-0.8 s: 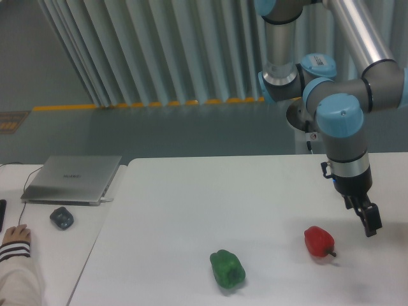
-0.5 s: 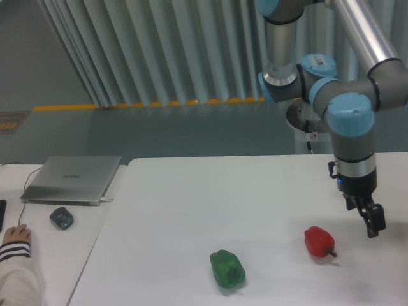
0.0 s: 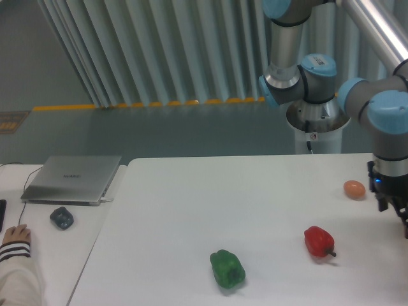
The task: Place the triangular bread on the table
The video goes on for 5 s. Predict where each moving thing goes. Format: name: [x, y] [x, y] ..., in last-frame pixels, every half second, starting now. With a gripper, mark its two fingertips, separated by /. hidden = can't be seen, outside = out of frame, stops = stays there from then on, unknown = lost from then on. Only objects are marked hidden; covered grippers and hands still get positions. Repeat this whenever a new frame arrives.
gripper: outside/[384, 210] outside outside outside outside outside outside outside outside outside outside

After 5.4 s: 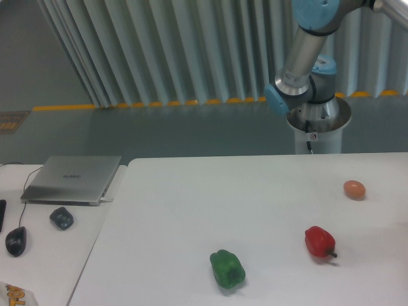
triangular bread: hidden hidden hidden hidden hidden [396, 203] [374, 207] [344, 205] [325, 196] [320, 187] [314, 179]
gripper: outside outside outside outside outside outside/[407, 170] [373, 193]/[368, 188] [346, 186]/[341, 180] [320, 181]/[315, 175] [312, 190]/[300, 169] [319, 195]/[302, 168]

